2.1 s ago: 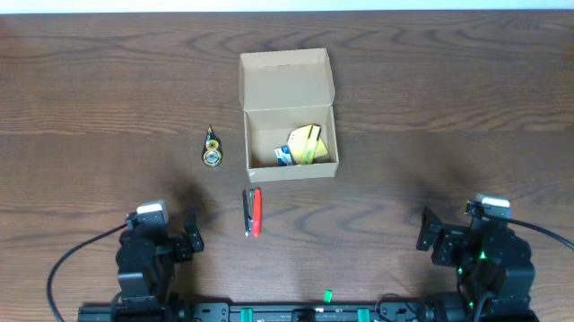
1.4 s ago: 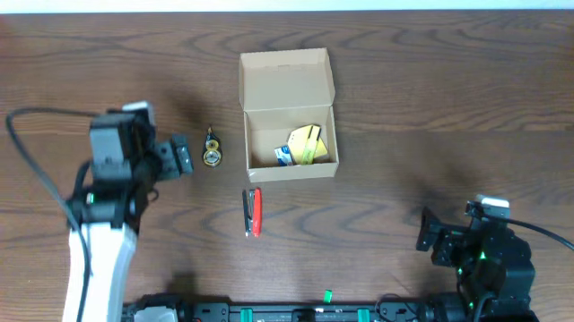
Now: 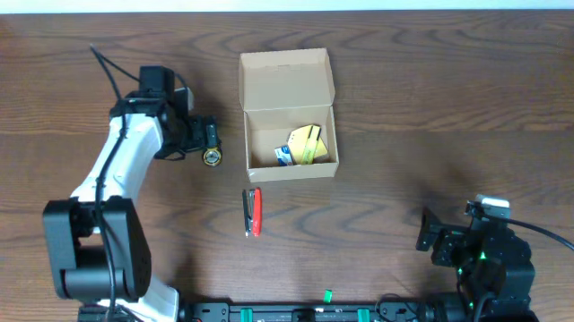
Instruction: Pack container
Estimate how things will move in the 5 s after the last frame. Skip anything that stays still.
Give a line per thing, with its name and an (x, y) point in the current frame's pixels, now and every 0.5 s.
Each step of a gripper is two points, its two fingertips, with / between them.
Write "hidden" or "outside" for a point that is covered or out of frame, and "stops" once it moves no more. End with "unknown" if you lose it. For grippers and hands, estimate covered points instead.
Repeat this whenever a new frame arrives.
black and yellow correction tape: (212, 148) (212, 148) (212, 148) (212, 148) (212, 148) (211, 148) (207, 137) hidden hidden hidden (267, 146)
robot's left gripper: (180, 147)/(218, 140) (186, 153)/(224, 147) (185, 154)/(222, 149) (191, 154)/(227, 152) (201, 155)/(225, 155) (202, 154)/(219, 154) (202, 149)/(218, 149) (190, 113)/(208, 113) (241, 100)/(260, 104) (263, 131)/(280, 135) (266, 144)/(283, 146)

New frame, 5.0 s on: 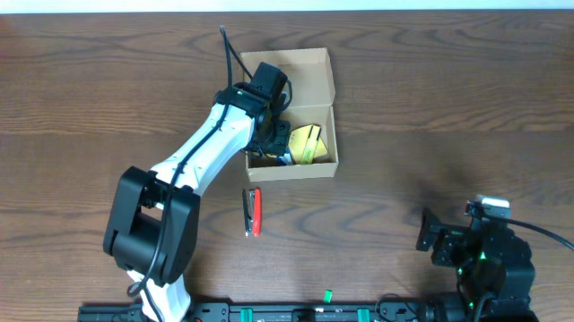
robot's left gripper: (266, 144)/(283, 147) (265, 145)/(285, 148) (266, 137)/(291, 140) (254, 106)/(292, 112) (243, 163)/(287, 169) (241, 217)/(282, 213) (237, 226)/(275, 211) (239, 228)/(275, 209) (236, 235)/(270, 218) (234, 234)/(265, 218) (235, 232)/(265, 220)

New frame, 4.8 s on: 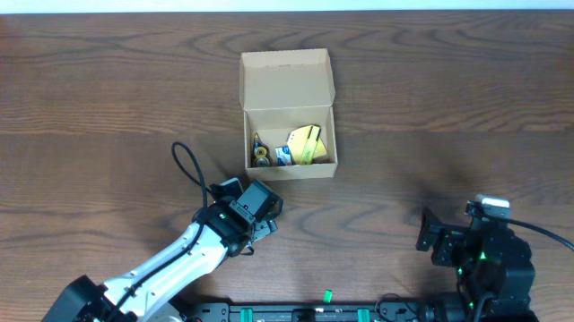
red and black stapler: hidden hidden hidden hidden (236, 191) hidden hidden hidden hidden (277, 147) (275, 147)
robot's left gripper: (234, 232)/(265, 219) (238, 227)/(265, 218) (249, 222)/(260, 218) (247, 213)/(257, 209) (234, 178)/(244, 174) (264, 126)/(275, 125) (269, 143)/(279, 143) (275, 147)/(285, 146) (272, 146)/(288, 145) (280, 142)/(282, 141) (247, 111)/(248, 111)

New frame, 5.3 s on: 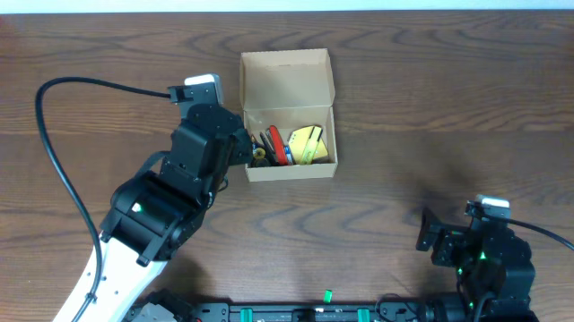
robot's left gripper: (227, 115)/(228, 115) (222, 130)/(223, 130) (219, 134)/(220, 134) (214, 134)/(215, 134) (196, 136)/(196, 136) (191, 122)/(192, 121) (190, 95)/(191, 95) (207, 87)/(207, 86) (226, 93)/(226, 93) (236, 89)/(236, 89) (244, 92)/(244, 91)
robot's right gripper: (426, 209)/(477, 216) (426, 209)/(477, 216) (426, 209)/(477, 216) (426, 209)/(477, 216) (418, 179)/(467, 182) (392, 104)/(438, 106) (396, 75)/(396, 75) (368, 94)/(368, 94) (353, 90)/(353, 90) (346, 89)/(346, 89) (335, 90)/(335, 90)

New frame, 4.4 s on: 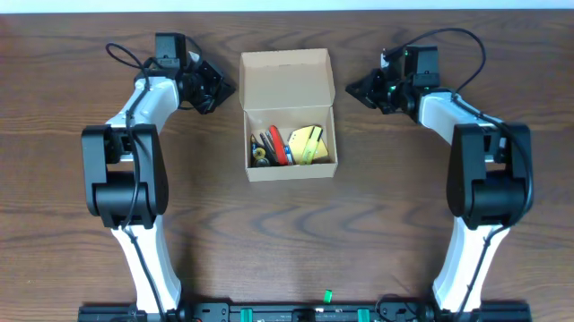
cardboard box with hinged lid: (289, 115) (289, 115) (290, 113) (289, 110) (287, 113) (286, 116) (285, 120) (286, 129) (287, 138) stops
robot's left gripper: (234, 89)/(234, 88) (243, 93)/(244, 92) (250, 86)/(250, 86) (253, 78)/(253, 77) (254, 74)/(254, 74) (254, 69)/(255, 69) (253, 73)/(253, 73) (243, 90)/(244, 90) (242, 109)/(242, 109) (233, 109)/(233, 108) (201, 97)/(202, 97)
robot's right gripper: (348, 87)/(348, 87) (335, 90)/(335, 90) (323, 87)/(323, 87) (319, 85)/(319, 85) (321, 77)/(321, 77) (323, 73)/(323, 73) (325, 71)/(325, 71) (322, 74)/(322, 74) (320, 84)/(320, 84) (309, 105)/(309, 105) (293, 140)/(293, 140)

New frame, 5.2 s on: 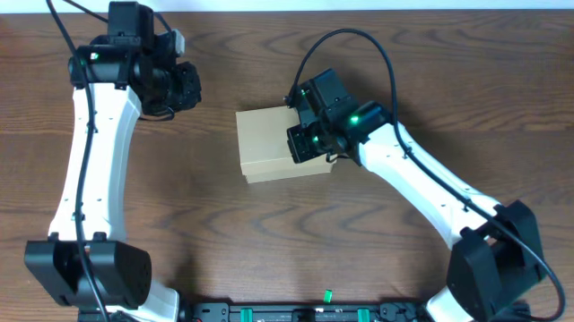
robot's left gripper: (197, 97)/(198, 97) (195, 101)/(196, 100) (195, 101)/(196, 101) (193, 99)/(194, 99) (170, 128)/(171, 128) (137, 163)/(189, 152) (106, 203)/(169, 201) (107, 275)/(167, 269) (108, 236)/(169, 235) (135, 212)/(188, 220) (150, 212)/(197, 220)
robot's right gripper: (292, 145)/(292, 145) (290, 149)/(290, 149) (289, 150)/(289, 150) (297, 140)/(297, 140) (389, 159)/(389, 159) (383, 207)/(430, 190) (387, 203)/(437, 190) stops

